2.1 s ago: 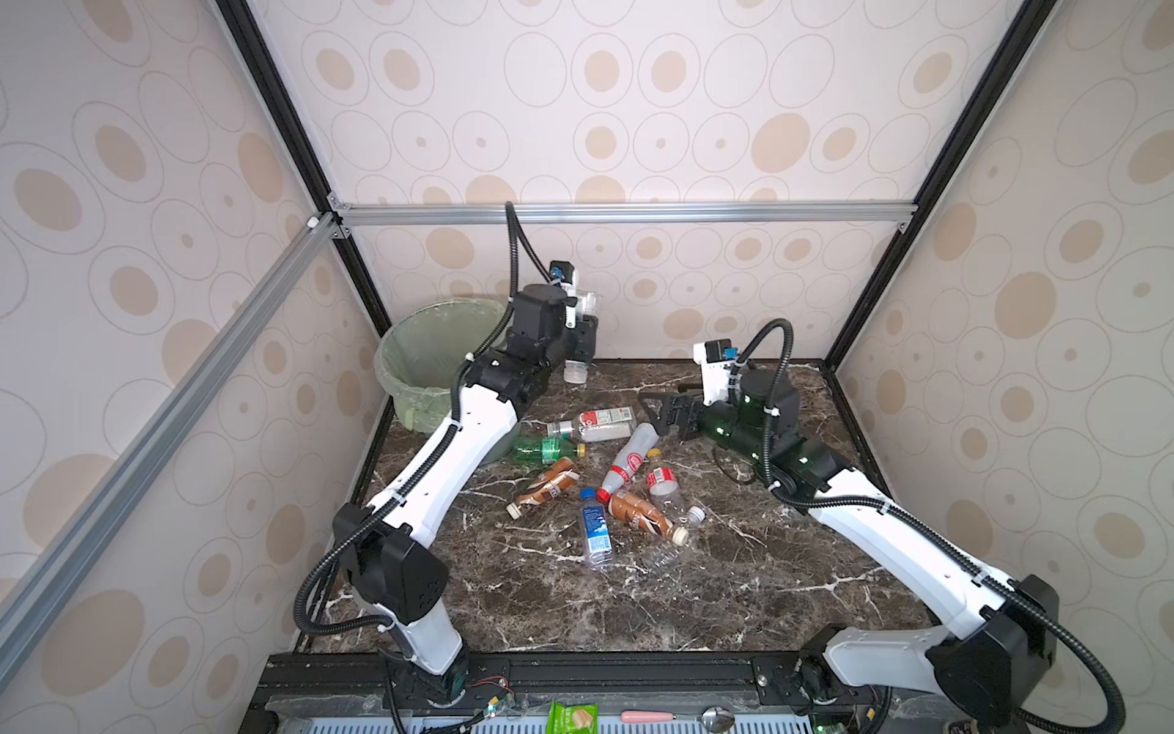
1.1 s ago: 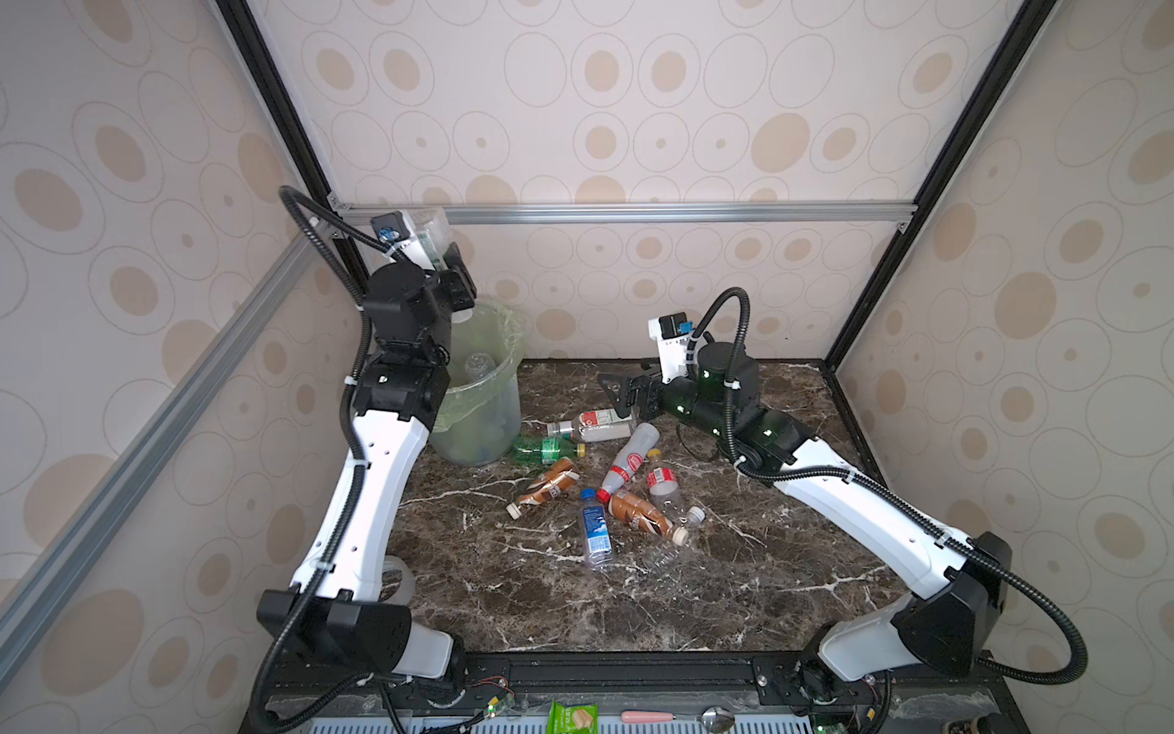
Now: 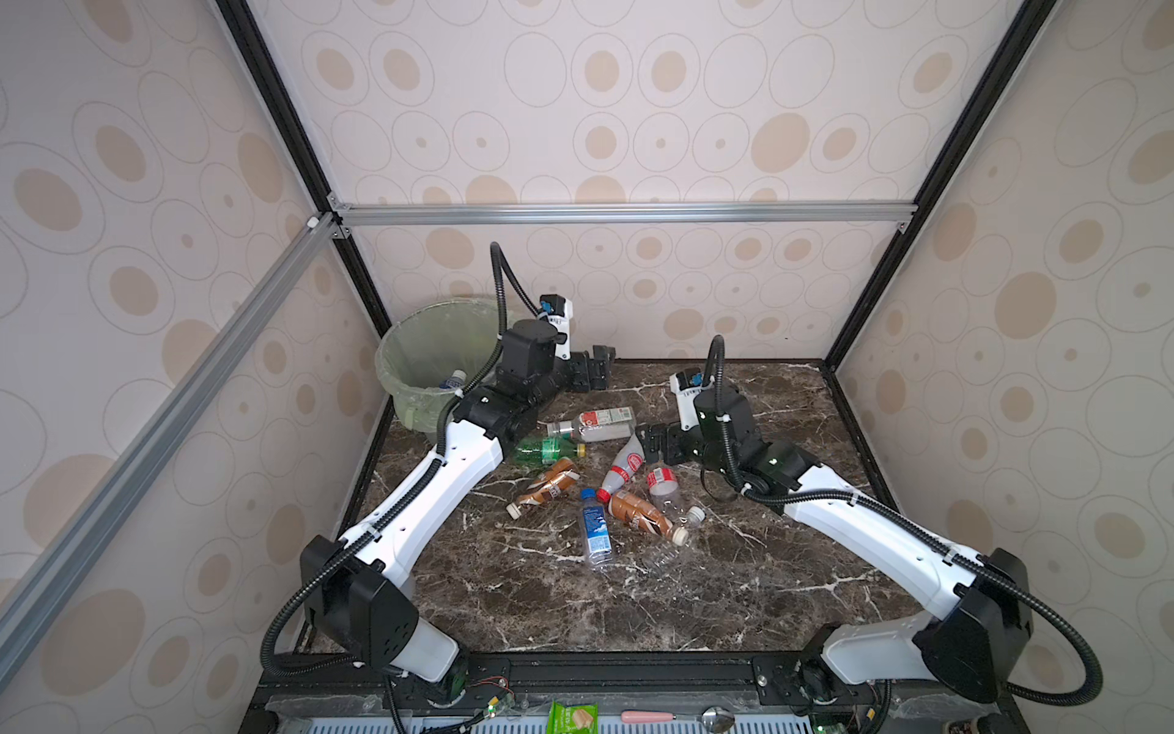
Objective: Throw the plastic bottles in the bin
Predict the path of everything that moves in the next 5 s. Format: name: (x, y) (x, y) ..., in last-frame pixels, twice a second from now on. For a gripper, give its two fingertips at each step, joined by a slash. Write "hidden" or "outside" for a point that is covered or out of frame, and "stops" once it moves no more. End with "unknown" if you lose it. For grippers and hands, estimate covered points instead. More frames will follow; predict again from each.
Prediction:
red-label bottle with yellow cap: (662, 484) (662, 484) (662, 484) (662, 484) (662, 483) (666, 477) (681, 458) (679, 438) (660, 435) (651, 435) (645, 439)
robot's left gripper: (564, 350)/(613, 352) (594, 416)/(636, 416) (601, 421)/(641, 421) (596, 432)/(636, 432) (594, 437)/(634, 436) (594, 440)/(634, 439) (597, 443)/(636, 442) (618, 440)/(653, 436) (628, 418)/(661, 411) (627, 416)/(653, 407) (628, 411)/(643, 405)
robot's right gripper: (636, 428)/(680, 418) (666, 473)/(710, 469) (662, 480)/(703, 476) (657, 486)/(691, 482) (652, 493)/(683, 489) (658, 491)/(683, 488) (676, 472)/(699, 472) (668, 451)/(689, 450) (649, 457)/(669, 452) (639, 455)/(658, 449) (634, 459)/(652, 452)

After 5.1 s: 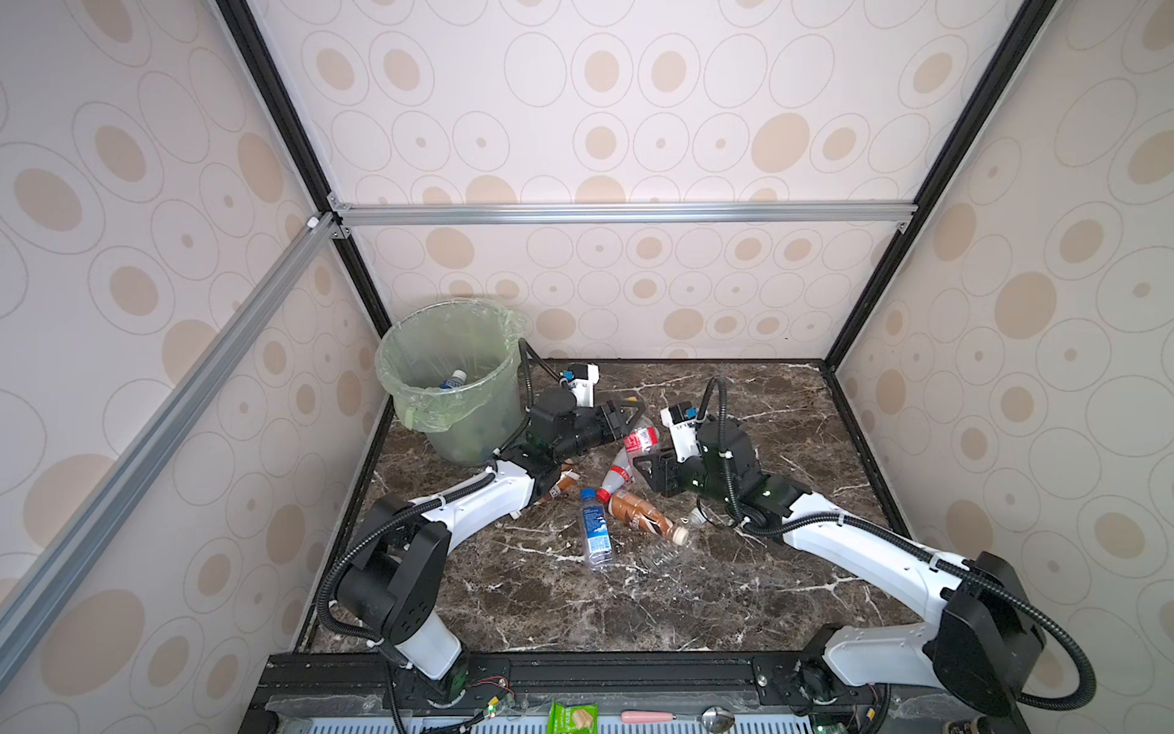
red-label bottle with yellow cap: (644, 440) (642, 436) (627, 413) (580, 357) (481, 291) (455, 344) hidden hidden (453, 387) stops
robot's left gripper: (628, 411)/(642, 406) (630, 408)/(640, 405) (619, 372)/(630, 369) (568, 317)/(582, 314) (444, 242)/(465, 237) (419, 302)/(466, 288) (429, 306)/(480, 288) (532, 343)/(579, 336) (576, 397)/(620, 395) (576, 409)/(618, 406) (575, 409)/(618, 406)
robot's right gripper: (634, 460)/(652, 453) (632, 463)/(653, 455) (629, 451)/(662, 438) (613, 403)/(654, 386) (593, 389)/(631, 370) (593, 392)/(632, 373) (598, 399)/(638, 382) (620, 449)/(660, 435) (650, 491)/(686, 479) (647, 512)/(677, 501) (642, 521)/(671, 509)

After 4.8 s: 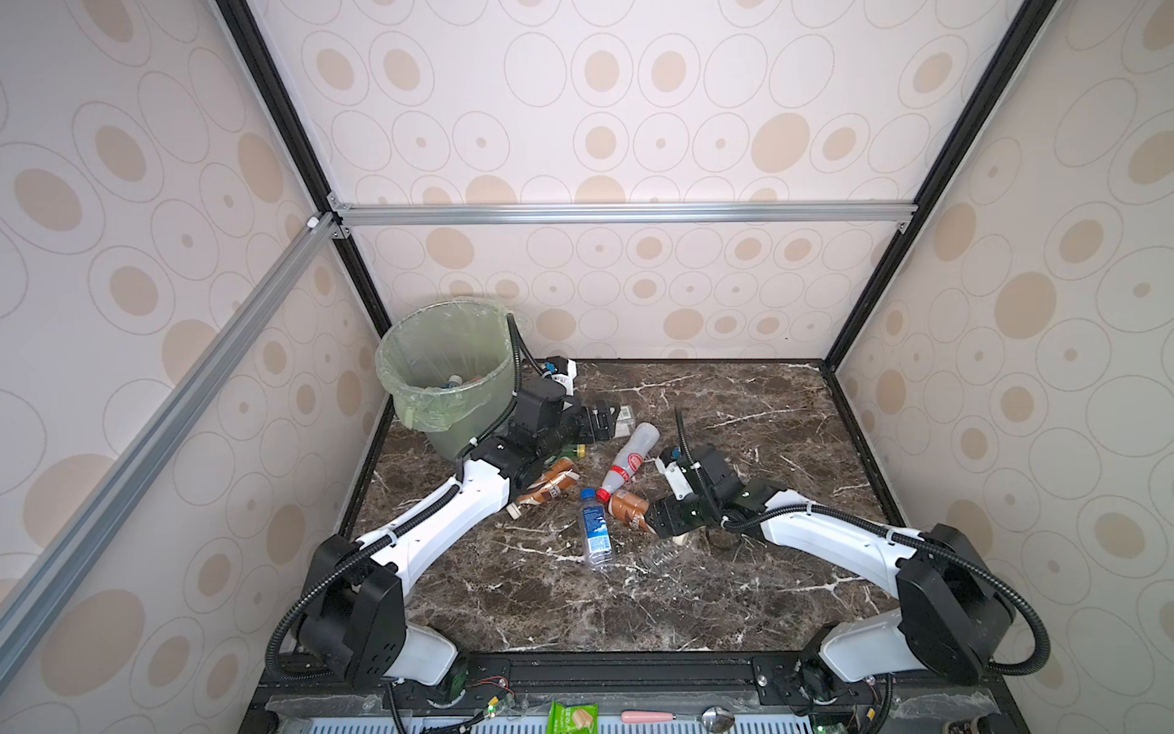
brown coffee bottle: (646, 516) (647, 512) (653, 504) (664, 490) (670, 468) (664, 442) (661, 423) (656, 410) (649, 399) (643, 396) (636, 381)
robot's left gripper: (575, 409)/(618, 406) (574, 408)/(617, 406) (574, 409)/(617, 406) (575, 410)/(618, 407) (581, 413)/(622, 409) (609, 406)/(645, 397) (623, 403)/(654, 389) (628, 394)/(655, 380) (635, 386)/(651, 377) (632, 386)/(648, 379) (628, 366)/(646, 361)
robot's right gripper: (644, 518)/(673, 506) (640, 527)/(667, 515) (644, 519)/(668, 508) (660, 506)/(681, 500) (662, 481)/(682, 477) (654, 457)/(674, 452) (645, 430)/(665, 425) (638, 418)/(657, 414) (636, 418)/(656, 413) (634, 418)/(658, 412) (636, 417)/(665, 409)

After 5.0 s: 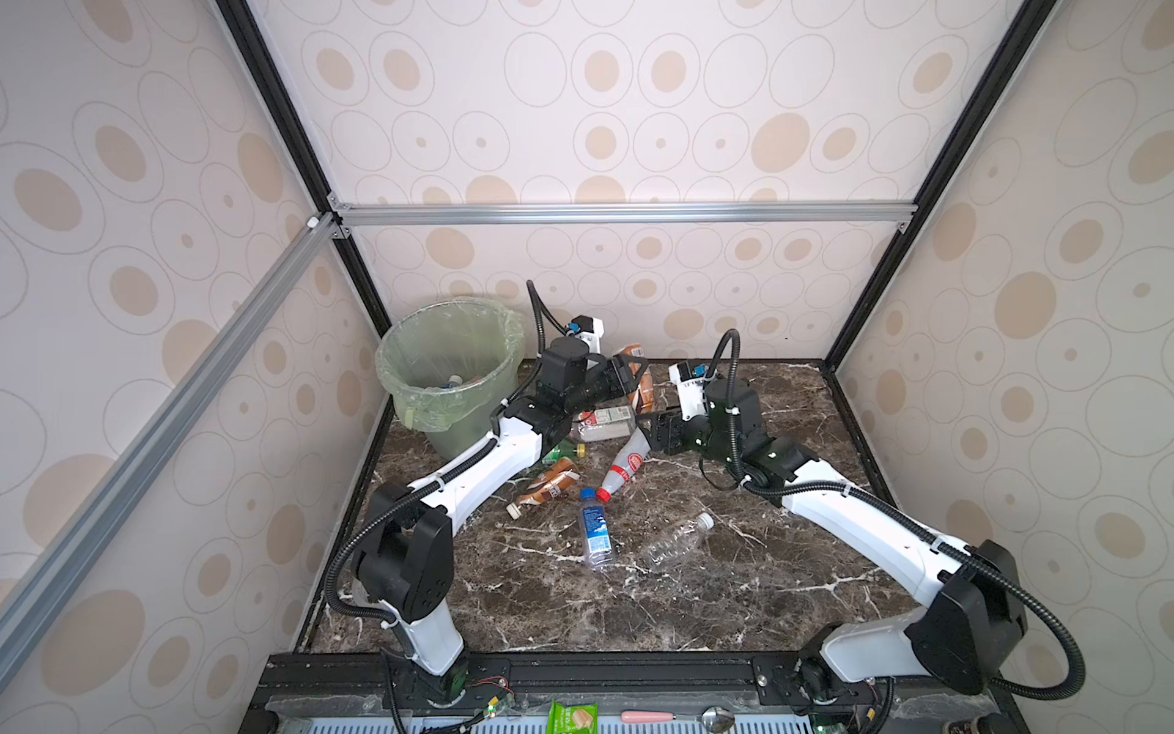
brown coffee bottle: (638, 384) (607, 349) (490, 290) (451, 330) (484, 373) hidden hidden hidden hidden hidden hidden
robot's left gripper: (629, 368)/(646, 363) (589, 328)/(610, 323) (469, 270)/(497, 261) (405, 280)/(450, 264) (420, 304)/(470, 287) (500, 322)/(547, 312) (570, 368)/(614, 366) (606, 422)/(648, 424) stops
robot's right gripper: (636, 417)/(664, 409) (618, 404)/(657, 391) (572, 400)/(611, 379) (570, 405)/(608, 384) (572, 412)/(611, 390) (593, 423)/(635, 405) (653, 468)/(700, 458) (678, 517)/(724, 519) (669, 534)/(713, 543) (661, 532)/(697, 543) (664, 512)/(685, 518)

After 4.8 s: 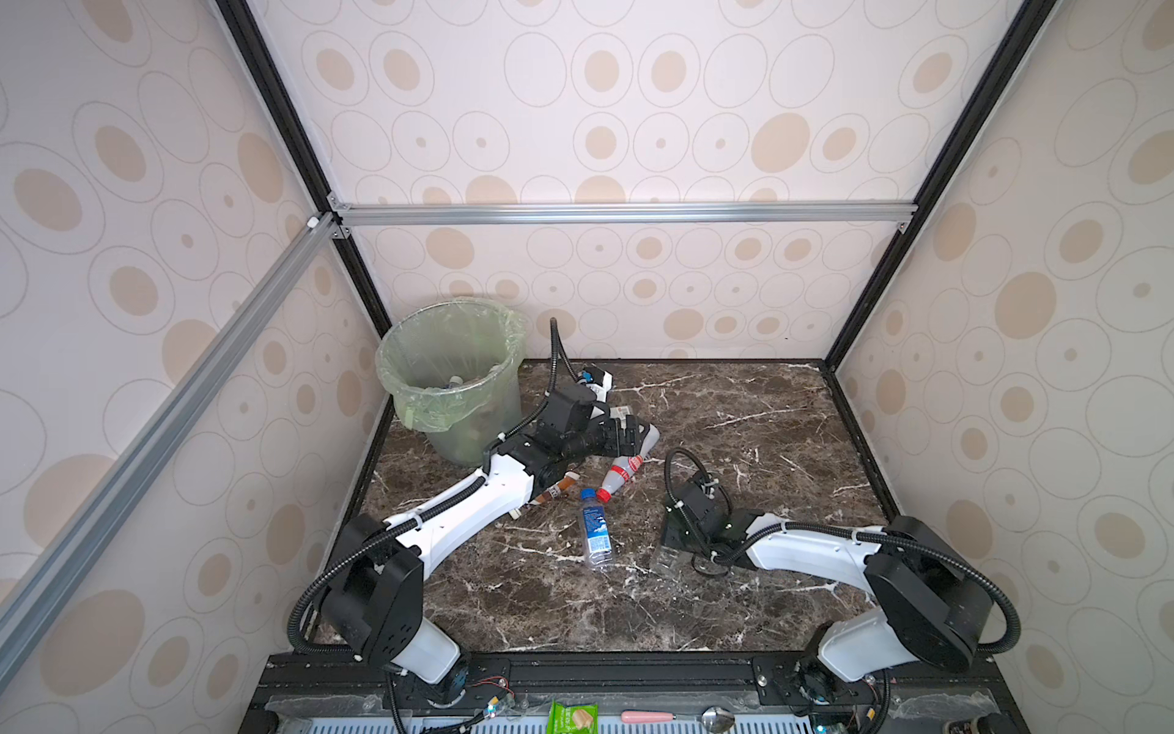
clear bottle with white cap: (673, 547) (676, 527) (678, 507) (680, 509) (681, 509) (682, 486) (679, 455) (676, 445) (673, 436) (671, 429) (670, 422)
robot's left gripper: (607, 424)/(649, 427) (604, 425)/(647, 428) (602, 427)/(645, 430) (602, 427)/(645, 430) (602, 427)/(645, 430) (603, 429)/(646, 432) (634, 446)/(676, 456) (644, 441)/(686, 452) (659, 441)/(687, 449) (662, 441)/(685, 447) (654, 435)/(677, 441)
robot's right gripper: (662, 525)/(687, 533) (669, 481)/(688, 487) (668, 468)/(691, 476) (669, 484)/(687, 491) (669, 484)/(682, 489) (676, 458)/(688, 464) (677, 414)/(689, 421) (674, 397)/(685, 404) (674, 391)/(685, 399) (677, 390)/(688, 398) (679, 381)/(700, 395)

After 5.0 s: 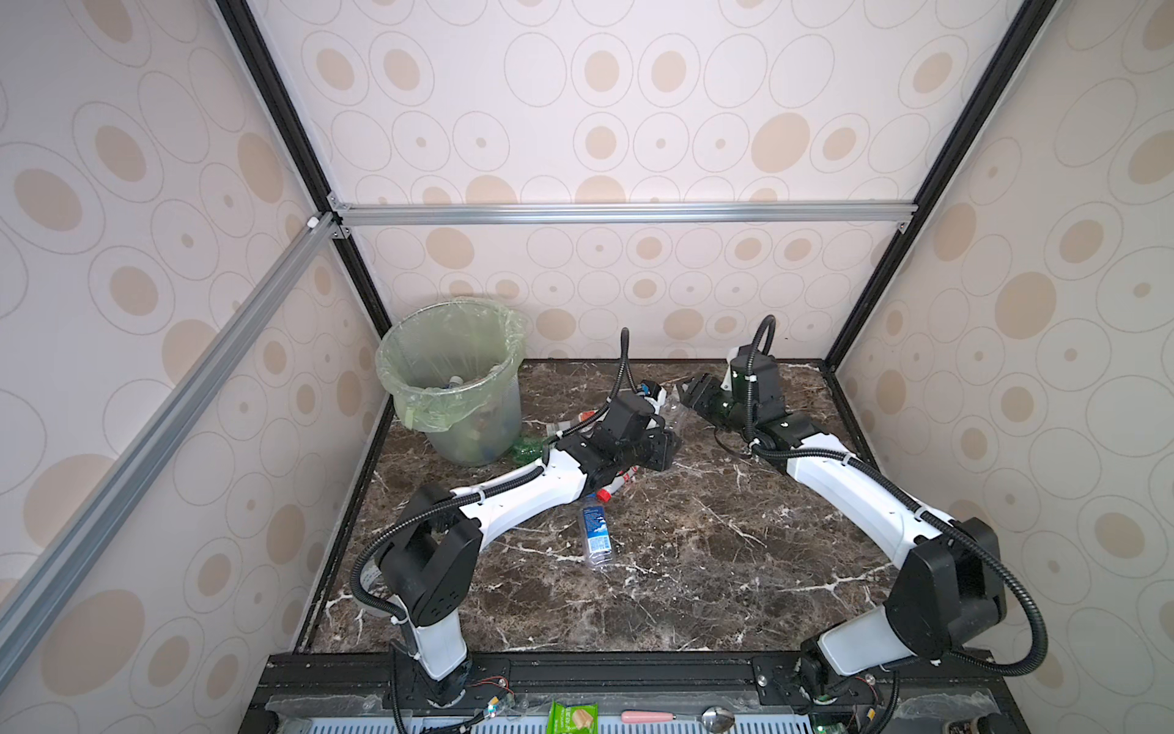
clear bottle with white cap: (670, 422) (620, 385) (561, 378) (503, 371) (465, 376) hidden (462, 380) stops
blue-label water bottle: (596, 527) (596, 527) (596, 527) (596, 527) (596, 527) (596, 527) (596, 527) (596, 527) (598, 524) (605, 517) (619, 508)
robot's left gripper: (654, 435)/(677, 441) (604, 399)/(630, 402) (529, 319)/(561, 319) (440, 283)/(481, 280) (441, 346)/(493, 337) (486, 338)/(536, 331) (555, 393)/(598, 389) (561, 395)/(603, 390) stops
robot's right gripper: (679, 381)/(700, 395) (667, 383)/(701, 399) (602, 400)/(636, 391) (601, 395)/(635, 378) (603, 397)/(638, 381) (610, 405)/(649, 396) (608, 481)/(646, 472) (590, 532)/(625, 521) (582, 537)/(612, 528) (594, 531)/(613, 525) (611, 518)/(629, 514)

